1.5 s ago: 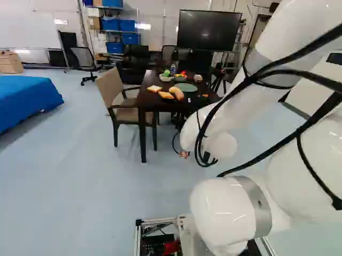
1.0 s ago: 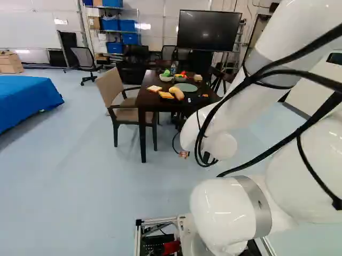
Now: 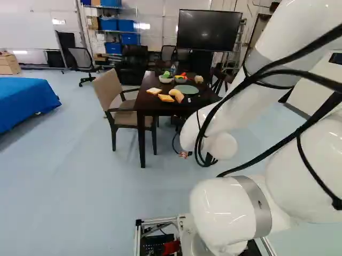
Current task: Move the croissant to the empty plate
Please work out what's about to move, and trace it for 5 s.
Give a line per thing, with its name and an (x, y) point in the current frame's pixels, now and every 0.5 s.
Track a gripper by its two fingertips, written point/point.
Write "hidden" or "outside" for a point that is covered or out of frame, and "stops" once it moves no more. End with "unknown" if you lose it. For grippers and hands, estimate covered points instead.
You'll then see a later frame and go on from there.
golden-brown croissant: (205, 99) (198, 103) (192, 108) (191, 112) (192, 117) (193, 121) stops
robot's right gripper: (178, 118)/(201, 117) (178, 118)/(201, 117) (178, 118)/(201, 117) (178, 118)/(201, 117) (178, 118)/(201, 117) (178, 118)/(201, 117) (178, 118)/(201, 118) (179, 117)/(202, 116) (181, 116)/(203, 116) (183, 115)/(206, 115) (185, 114)/(207, 115)

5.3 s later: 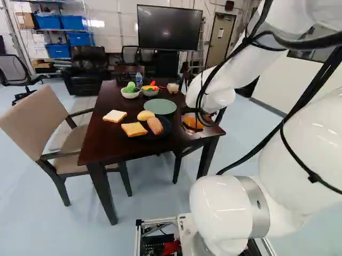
robot's right gripper: (186, 115)/(208, 116) (187, 118)/(209, 115) (190, 122)/(210, 114) (194, 125)/(211, 114) (195, 121)/(213, 111) (196, 119)/(213, 109) (194, 118)/(211, 109) (194, 118)/(207, 108) (193, 120)/(206, 111) stops

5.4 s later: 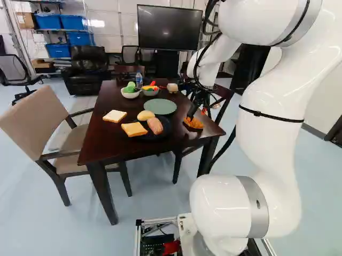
golden-brown croissant: (193, 123) (193, 123) (193, 123) (193, 123) (193, 123) (193, 123) (193, 123) (193, 120) (192, 114) (190, 108) (182, 101)
robot's right gripper: (192, 124)/(204, 115) (192, 124)/(204, 115) (191, 125)/(202, 115) (191, 125)/(202, 116) (192, 126)/(201, 119) (193, 126)/(200, 120) (194, 126)/(199, 121) (194, 125)/(199, 121) (194, 120)/(200, 115) (191, 112)/(196, 107) (182, 103)/(188, 100)

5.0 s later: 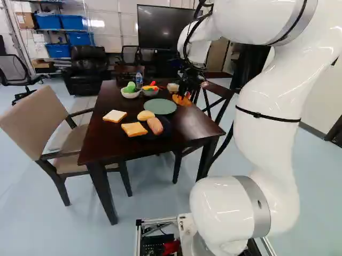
golden-brown croissant: (182, 100) (178, 98) (173, 96) (170, 95) (167, 96) (166, 99) (165, 102) (165, 104) stops
robot's right gripper: (181, 103)/(188, 99) (176, 100)/(182, 97) (173, 98)/(179, 95) (169, 97)/(175, 94) (167, 98)/(172, 95) (166, 101)/(171, 98) (166, 105)/(171, 102) (165, 106)/(171, 103) (163, 106)/(174, 99) (163, 103)/(174, 96) (163, 99)/(174, 92)

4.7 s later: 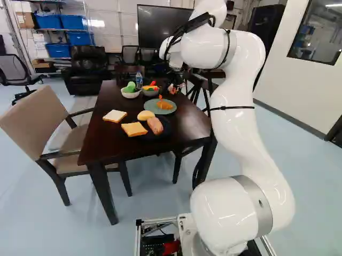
golden-brown croissant: (165, 106) (165, 106) (165, 106) (165, 106) (165, 106) (166, 104) (167, 101) (172, 98) (177, 95) (182, 93) (182, 93)
robot's right gripper: (163, 101)/(174, 94) (163, 97)/(174, 90) (163, 94)/(174, 87) stops

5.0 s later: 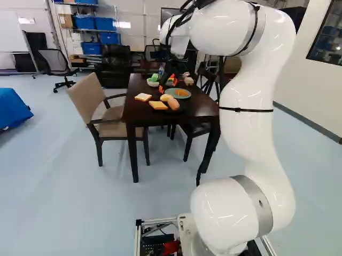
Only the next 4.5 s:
robot's right gripper: (163, 94)/(175, 86) (163, 94)/(175, 87) (164, 95)/(177, 88) (166, 98)/(180, 90) (168, 101)/(183, 93) (170, 105)/(188, 98) (173, 109)/(193, 103) (175, 112)/(196, 109) (177, 115)/(199, 113) (177, 117)/(200, 116)

